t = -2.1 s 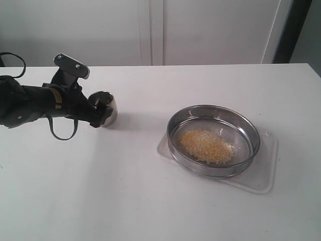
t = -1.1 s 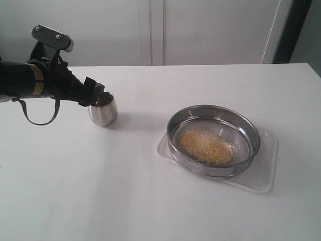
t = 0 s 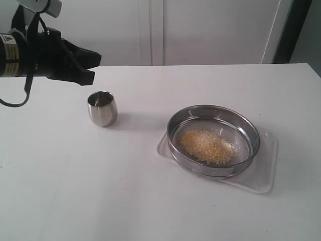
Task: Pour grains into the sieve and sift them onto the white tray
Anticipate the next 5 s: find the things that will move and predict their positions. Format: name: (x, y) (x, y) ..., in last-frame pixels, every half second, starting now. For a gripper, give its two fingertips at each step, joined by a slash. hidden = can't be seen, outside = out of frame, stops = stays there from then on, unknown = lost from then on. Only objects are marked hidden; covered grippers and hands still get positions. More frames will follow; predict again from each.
robot's left gripper: (105, 58)/(107, 59) (87, 24)/(88, 23) (32, 70)/(34, 70) (8, 71)/(11, 71) outside outside outside outside outside outside outside

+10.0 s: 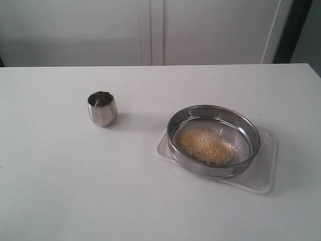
round metal sieve: (213, 141) (213, 141) (213, 141) (213, 141) (213, 141) (213, 141) (213, 141) (212, 140) (218, 136) (228, 131) (230, 131)
yellow and white grains: (207, 147) (207, 147) (207, 147) (207, 147) (207, 147) (207, 147) (206, 146) (206, 146) (210, 143) (217, 138) (217, 138)
robot's right gripper: outside (317, 107)/(317, 107) (275, 120)/(275, 120) (247, 132)/(270, 135) (243, 139)/(264, 141) (242, 145)/(260, 147) (243, 146)/(258, 148) (246, 146)/(251, 147) (247, 138)/(251, 139) (258, 134)/(263, 135) (261, 134)/(265, 135)

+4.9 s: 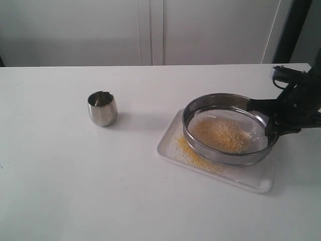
round metal sieve: (231, 130) (226, 136) (228, 138) (230, 136) (228, 136) (229, 129) (223, 141) (238, 136) (222, 135) (226, 129) (231, 133)
yellow and white grains: (218, 137) (215, 141) (217, 142) (217, 142) (217, 141) (218, 140) (214, 144) (222, 144) (214, 142) (215, 141) (217, 143)
robot's right gripper: (266, 136)/(270, 137) (261, 139)/(265, 140) (259, 137)/(263, 138) (259, 135)/(263, 136) (272, 140)/(276, 141) (265, 136)/(269, 137) (260, 145)/(264, 146) (272, 143)/(276, 144) (261, 140)/(265, 141) (265, 138)/(269, 139) (258, 135)/(262, 136)

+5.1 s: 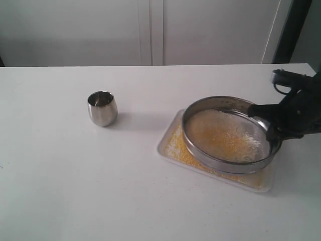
round metal sieve: (232, 135) (230, 130) (229, 134) (224, 132) (234, 134) (232, 130) (218, 120) (222, 120) (232, 121) (231, 132) (229, 131)
yellow and white grains: (218, 144) (217, 142) (217, 144) (216, 143) (219, 144) (217, 143) (213, 138) (215, 138) (218, 139) (218, 143) (218, 143)
robot's right gripper: (265, 139)/(269, 140) (265, 130)/(270, 131) (271, 138)/(275, 139) (275, 141)/(279, 142) (261, 133)/(265, 134) (264, 140)/(268, 141) (262, 129)/(266, 130) (257, 129)/(261, 131) (270, 137)/(274, 138) (254, 133)/(258, 135) (259, 132)/(263, 133)

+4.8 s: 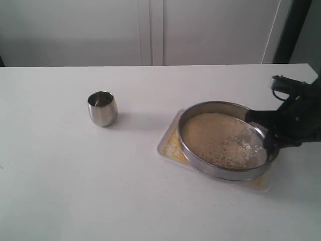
round metal sieve: (228, 141) (230, 117) (222, 117) (228, 122) (226, 116) (223, 113) (216, 111) (223, 126) (210, 128) (205, 125) (215, 130)
yellow and white grains: (218, 146) (219, 138) (216, 136) (217, 139) (217, 137) (216, 136) (214, 135) (216, 141) (211, 141) (209, 139) (213, 141)
robot's right gripper: (266, 146)/(270, 147) (266, 126)/(270, 127) (258, 123)/(262, 124) (263, 122)/(267, 122) (259, 119)/(263, 119) (260, 128)/(264, 128) (267, 115)/(271, 115) (253, 127)/(257, 128) (253, 124)/(257, 125) (253, 122)/(257, 123) (252, 128)/(256, 129)

